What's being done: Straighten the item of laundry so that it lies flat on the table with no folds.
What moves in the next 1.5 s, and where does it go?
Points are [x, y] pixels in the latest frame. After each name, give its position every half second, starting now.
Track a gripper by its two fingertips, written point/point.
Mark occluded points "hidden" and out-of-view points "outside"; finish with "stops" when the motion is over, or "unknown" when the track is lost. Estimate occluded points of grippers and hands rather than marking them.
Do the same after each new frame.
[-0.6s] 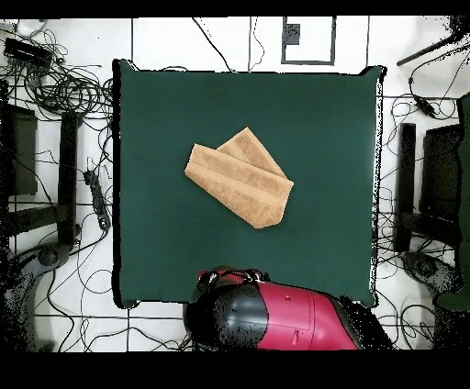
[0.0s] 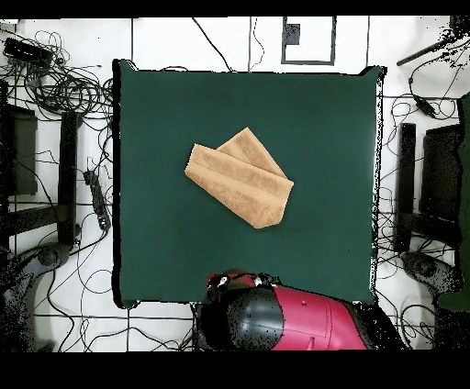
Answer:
gripper: [232, 279]/[251, 280] [239, 277]/[256, 276] [242, 266]/[257, 263] [217, 253]/[231, 249]

